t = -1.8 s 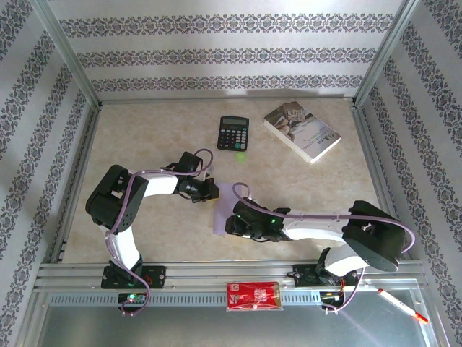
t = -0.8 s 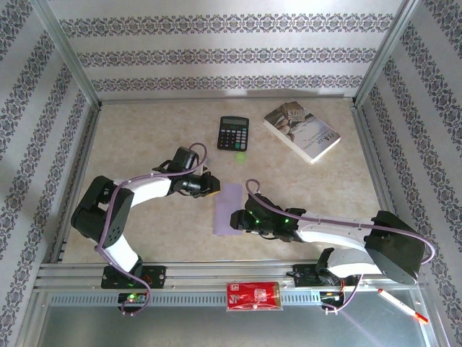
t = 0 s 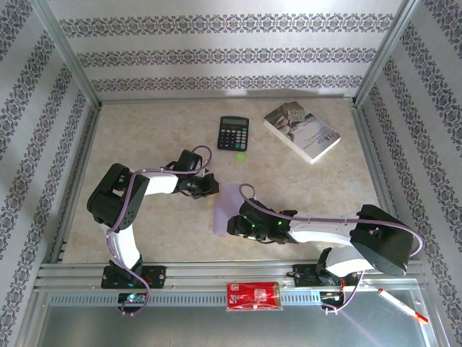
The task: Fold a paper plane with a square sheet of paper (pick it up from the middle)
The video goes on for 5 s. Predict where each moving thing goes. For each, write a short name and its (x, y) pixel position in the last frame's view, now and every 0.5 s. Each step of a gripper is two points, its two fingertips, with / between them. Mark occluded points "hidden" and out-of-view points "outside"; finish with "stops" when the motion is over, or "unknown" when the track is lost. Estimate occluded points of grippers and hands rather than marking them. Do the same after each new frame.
purple paper sheet: (228, 209) (228, 208) (228, 208) (228, 207) (227, 206) (226, 204) (226, 202) (226, 201) (227, 200) (227, 200) (227, 204)
robot's right gripper: (230, 228)/(243, 231) (226, 224)/(236, 227) (232, 228)/(242, 231) (227, 227)/(236, 229) (224, 220)/(234, 223) (222, 216)/(235, 220) (221, 212)/(234, 216) (224, 212)/(238, 216) (224, 208)/(240, 212) (223, 206)/(241, 208) (222, 203)/(237, 204)

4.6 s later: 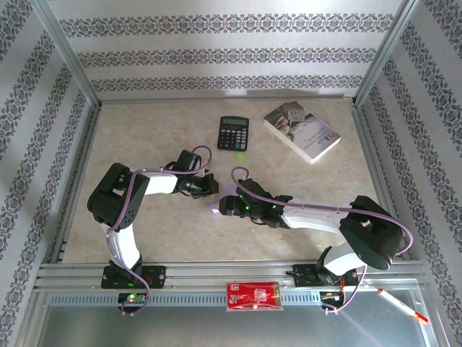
purple paper sheet: (227, 200) (227, 205) (228, 210) (228, 210) (228, 209) (227, 207) (226, 204) (227, 204) (228, 207) stops
robot's right gripper: (223, 205)/(240, 207) (222, 203)/(237, 204) (231, 218)/(243, 219) (230, 224)/(241, 226) (230, 227)/(239, 229) (226, 226)/(235, 228) (223, 216)/(232, 218) (223, 214)/(234, 216) (225, 214)/(238, 217) (228, 216)/(237, 218) (234, 219)/(236, 219)

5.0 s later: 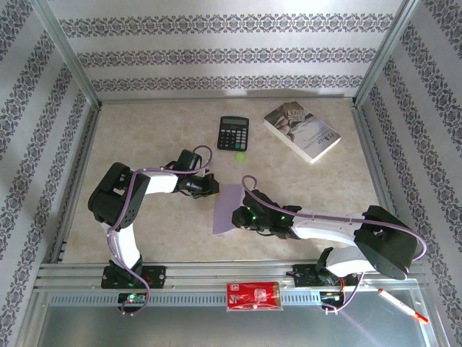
robot's right gripper: (234, 219)/(236, 219) (229, 214)/(229, 214) (227, 212)/(228, 213) (227, 213)/(232, 214) (236, 220)/(244, 222) (236, 229)/(244, 230) (235, 228)/(243, 230) (233, 223)/(241, 224) (232, 216)/(239, 217) (234, 217)/(241, 218) (235, 218)/(243, 220)

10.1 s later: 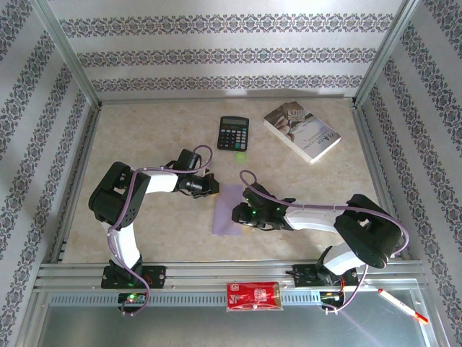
robot's right gripper: (234, 217)/(240, 218) (235, 217)/(242, 219) (234, 217)/(240, 218) (234, 215)/(238, 217) (224, 208)/(228, 210) (216, 207)/(221, 209) (214, 206)/(218, 208) (219, 209)/(221, 210) (235, 209)/(241, 211) (236, 227)/(244, 228) (233, 227)/(241, 228)

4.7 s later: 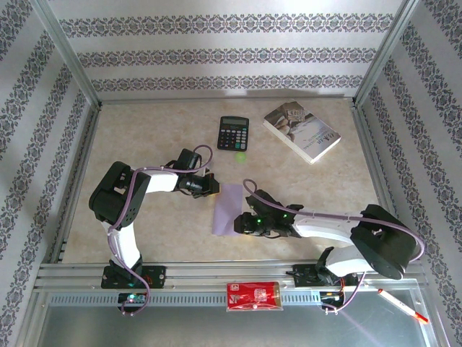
robot's right gripper: (236, 228)/(243, 229) (234, 227)/(241, 228) (233, 227)/(240, 228) (229, 225)/(236, 227) (219, 216)/(226, 217) (218, 212)/(225, 214) (220, 212)/(227, 214) (223, 210)/(229, 212) (223, 209)/(229, 210) (224, 209)/(231, 211) (226, 206)/(233, 208)

